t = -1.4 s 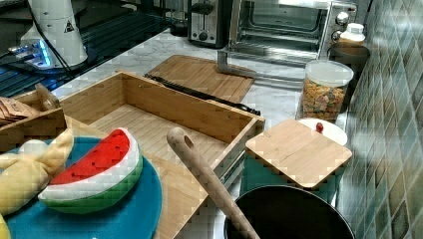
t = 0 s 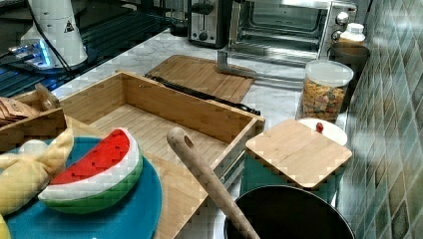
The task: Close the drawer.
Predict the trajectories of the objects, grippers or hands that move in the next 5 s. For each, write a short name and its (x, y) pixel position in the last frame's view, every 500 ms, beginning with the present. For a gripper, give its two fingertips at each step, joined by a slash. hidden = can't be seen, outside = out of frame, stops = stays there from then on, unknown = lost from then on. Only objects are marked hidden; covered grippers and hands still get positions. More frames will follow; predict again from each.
wooden drawer with black handle: (164, 127) (164, 127) (164, 127) (164, 127) (164, 127) (162, 128) (157, 132) (147, 139) (105, 167) (86, 180) (85, 180)
black robot gripper: outside (233, 41)/(237, 40) (225, 59)/(229, 58) (216, 81)/(220, 79) (212, 95)/(216, 93) (209, 102)/(213, 100) (204, 105)/(208, 103) (197, 112)/(201, 110) (162, 139)/(166, 137) (144, 151)/(149, 148) (142, 150)/(147, 147)

